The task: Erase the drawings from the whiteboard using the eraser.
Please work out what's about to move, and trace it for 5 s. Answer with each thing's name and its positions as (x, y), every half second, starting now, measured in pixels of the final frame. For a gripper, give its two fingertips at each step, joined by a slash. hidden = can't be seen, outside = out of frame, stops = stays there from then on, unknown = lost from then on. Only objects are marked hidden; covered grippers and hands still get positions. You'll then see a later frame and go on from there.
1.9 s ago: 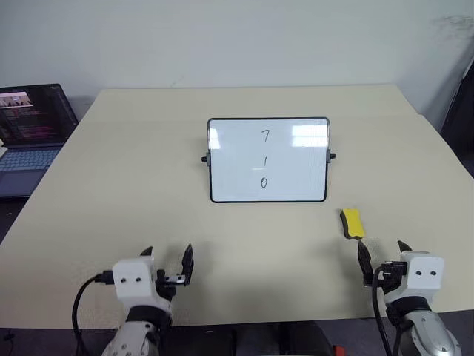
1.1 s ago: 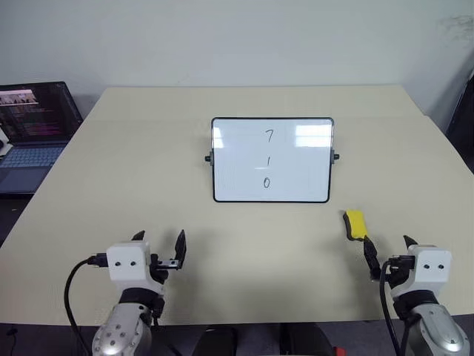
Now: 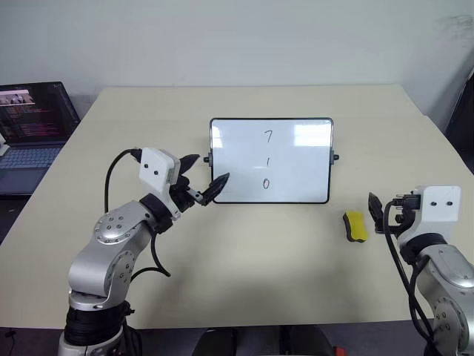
yellow and black eraser: (353, 224) (353, 224) (353, 224) (353, 224) (353, 224) (353, 224) (353, 222) (362, 189) (341, 146) (308, 116) (290, 125)
left gripper: (200, 155)/(230, 173) (247, 196)/(260, 228) (257, 210)/(262, 245) (261, 203)/(265, 239) (260, 196)/(265, 231) (261, 195)/(266, 231) (261, 195)/(267, 231) (258, 185)/(267, 219) (234, 165)/(254, 188) (223, 163)/(249, 179) (222, 160)/(248, 175)
right gripper: (370, 192)/(412, 192) (353, 196)/(391, 195) (334, 208)/(373, 205) (338, 212)/(375, 209) (338, 221)/(375, 218) (338, 217)/(373, 214) (344, 221)/(361, 219) (354, 188)/(371, 185) (332, 147)/(349, 142) (300, 120)/(316, 113) (283, 130)/(298, 121)

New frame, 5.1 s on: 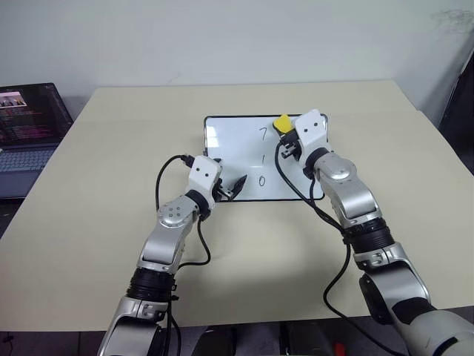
yellow and black eraser: (287, 129) (277, 125) (267, 125) (258, 153) (262, 141) (265, 129) (265, 119) (263, 117) (252, 144) (265, 131) (268, 133)
left gripper: (221, 159)/(247, 174) (223, 151)/(250, 169) (221, 148)/(249, 165) (217, 148)/(245, 164) (218, 147)/(246, 163) (218, 146)/(246, 163) (218, 147)/(247, 163) (220, 145)/(249, 162) (217, 144)/(245, 161) (218, 145)/(247, 161) (220, 144)/(250, 160)
right gripper: (281, 133)/(295, 125) (270, 130)/(285, 120) (261, 130)/(276, 120) (253, 158)/(267, 148) (256, 146)/(270, 136) (259, 133)/(273, 124) (258, 124)/(273, 114) (257, 122)/(271, 112) (247, 150)/(260, 139) (259, 136)/(273, 126) (262, 139)/(276, 128)

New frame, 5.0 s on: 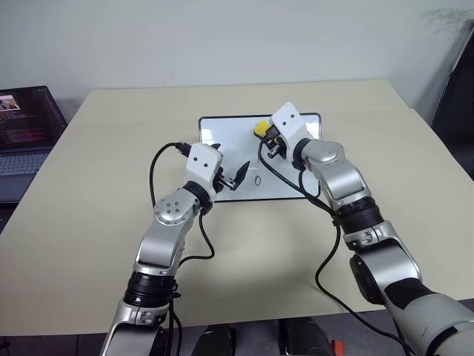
yellow and black eraser: (268, 133) (263, 145) (266, 140) (266, 128) (260, 143) (270, 138) (298, 152) (297, 152) (279, 142) (273, 139) (268, 151)
left gripper: (220, 144)/(250, 160) (221, 144)/(251, 161) (223, 144)/(252, 161) (223, 144)/(253, 161) (223, 144)/(253, 161) (224, 145)/(253, 162) (217, 185)/(246, 202) (211, 187)/(240, 204) (207, 186)/(234, 203) (222, 183)/(248, 202) (223, 181)/(249, 201)
right gripper: (262, 139)/(276, 128) (257, 150)/(271, 139) (260, 144)/(274, 134) (259, 133)/(274, 122) (254, 148)/(268, 137) (264, 142)/(278, 132) (291, 156)/(306, 147) (290, 157)/(305, 148) (273, 148)/(288, 138) (267, 144)/(281, 134) (263, 157)/(276, 146)

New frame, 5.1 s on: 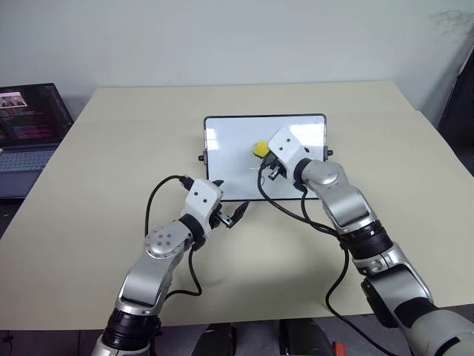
yellow and black eraser: (267, 154) (269, 174) (269, 169) (269, 168) (274, 170) (288, 160) (300, 187) (290, 177) (275, 163) (264, 165) (265, 182)
left gripper: (224, 180)/(250, 200) (224, 178)/(250, 197) (224, 177)/(250, 196) (225, 175)/(251, 195) (226, 175)/(252, 196) (228, 180)/(255, 201) (227, 195)/(255, 215) (223, 196)/(250, 217) (221, 194)/(248, 213) (220, 188)/(247, 207) (217, 182)/(245, 202)
right gripper: (262, 159)/(276, 148) (263, 179)/(277, 168) (263, 175)/(277, 164) (264, 174)/(278, 163) (268, 176)/(282, 165) (282, 165)/(296, 155) (294, 192)/(308, 182) (284, 182)/(298, 171) (269, 169)/(283, 158) (258, 171)/(272, 160) (260, 188)/(273, 177)

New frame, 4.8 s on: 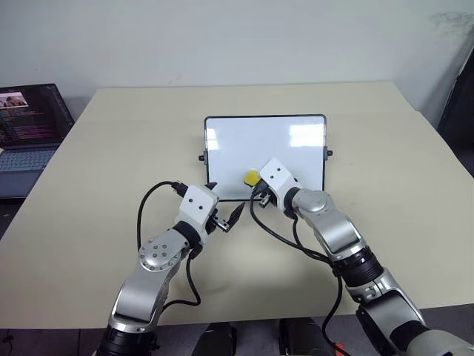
yellow and black eraser: (259, 183) (273, 179) (272, 180) (270, 188) (275, 174) (273, 169) (267, 181) (272, 194) (287, 182) (287, 179) (327, 177)
left gripper: (217, 182)/(245, 202) (217, 182)/(245, 202) (218, 180)/(246, 199) (218, 179)/(247, 198) (219, 178)/(248, 198) (220, 179)/(248, 198) (219, 179)/(247, 199) (219, 179)/(247, 199) (219, 179)/(247, 199) (221, 178)/(250, 197) (241, 185)/(261, 216)
right gripper: (254, 189)/(267, 178) (268, 185)/(281, 174) (267, 186)/(280, 175) (265, 194)/(278, 183) (269, 180)/(283, 169) (267, 175)/(281, 164) (262, 188)/(276, 176) (267, 200)/(280, 188) (281, 188)/(295, 177) (281, 185)/(295, 174) (321, 180)/(335, 171)

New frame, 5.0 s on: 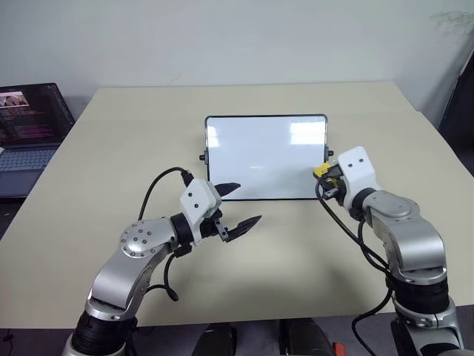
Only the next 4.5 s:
yellow and black eraser: (327, 177) (340, 197) (353, 217) (355, 219) stops
left gripper: (241, 185)/(261, 216) (254, 196)/(268, 231) (267, 207)/(276, 247) (267, 204)/(276, 244) (267, 203)/(276, 243) (263, 199)/(274, 238) (246, 178)/(264, 212) (206, 178)/(234, 198) (159, 198)/(195, 204) (130, 206)/(171, 208)
right gripper: (321, 180)/(335, 171) (333, 199)/(349, 193) (346, 218)/(363, 214) (347, 220)/(364, 216) (347, 220)/(365, 217) (339, 216)/(373, 210) (340, 201)/(376, 197) (358, 193)/(396, 191) (370, 202)/(410, 204) (367, 208)/(407, 211)

